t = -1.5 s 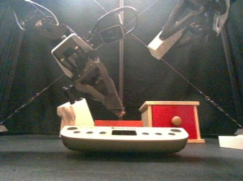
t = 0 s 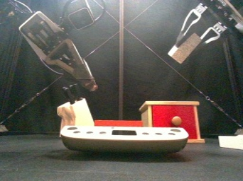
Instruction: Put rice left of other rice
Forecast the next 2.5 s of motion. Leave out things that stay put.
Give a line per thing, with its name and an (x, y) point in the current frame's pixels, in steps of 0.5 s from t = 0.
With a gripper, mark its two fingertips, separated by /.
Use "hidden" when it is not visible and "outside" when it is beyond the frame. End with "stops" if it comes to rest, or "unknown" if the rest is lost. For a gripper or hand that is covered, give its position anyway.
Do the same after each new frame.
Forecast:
speckled white rice block: (185, 48) (199, 77) (209, 110) (203, 127) (205, 131) (206, 133)
left gripper: (96, 88)/(92, 90) (86, 77)/(83, 79) (86, 77)/(83, 80) (85, 79)/(82, 82) stops
right gripper: (177, 46)/(194, 47) (189, 77)/(206, 77) (199, 113)/(213, 113) (192, 129)/(207, 129) (193, 135)/(212, 135) (193, 139)/(214, 139)

